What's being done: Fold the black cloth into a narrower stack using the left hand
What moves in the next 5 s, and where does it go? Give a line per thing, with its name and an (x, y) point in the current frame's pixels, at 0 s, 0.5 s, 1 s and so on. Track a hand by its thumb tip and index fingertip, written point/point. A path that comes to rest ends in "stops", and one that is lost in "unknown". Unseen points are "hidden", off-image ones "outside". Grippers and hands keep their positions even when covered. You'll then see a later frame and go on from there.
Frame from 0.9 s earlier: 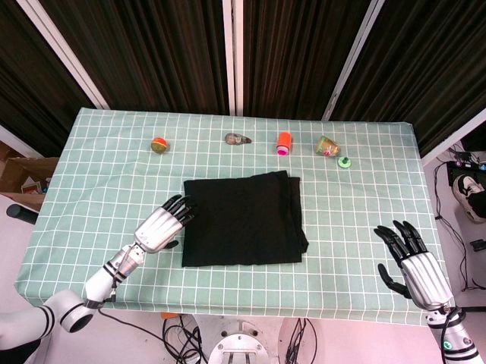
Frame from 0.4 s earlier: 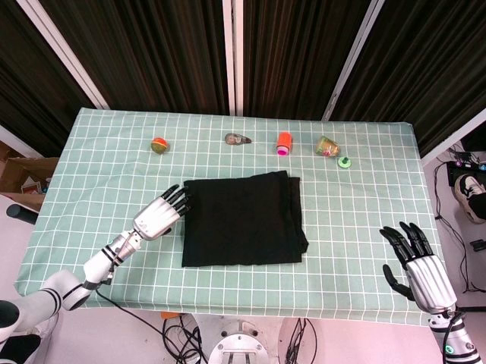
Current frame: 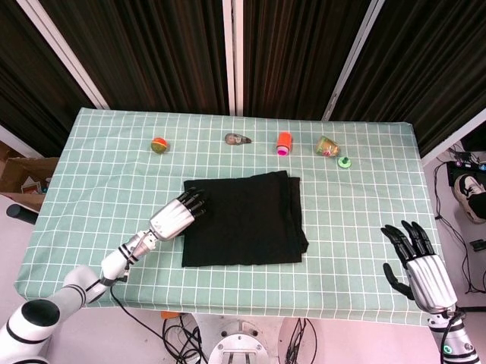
black cloth: (243, 220) (245, 220) (188, 223) (150, 224) (177, 221) (193, 224) (197, 222) (199, 221) (199, 223) (200, 224) (204, 229)
left robot hand: (188, 230)/(206, 211) (195, 231)/(211, 214) (139, 235)/(153, 211) (109, 233)/(123, 209) (171, 220)/(183, 202) (212, 214)/(218, 199) (200, 220)/(210, 192) (197, 222)/(206, 191) (209, 231)/(213, 207) (213, 264)/(222, 237) (204, 260)/(215, 232)
right robot hand: (386, 264)/(382, 228) (389, 263)/(386, 227) (385, 263)/(382, 228) (384, 265)/(382, 229) (390, 265)/(390, 230) (390, 263)/(390, 227) (387, 261)/(387, 225) (387, 260)/(386, 224) (388, 260)/(388, 224) (388, 259)/(388, 223) (396, 259)/(396, 222)

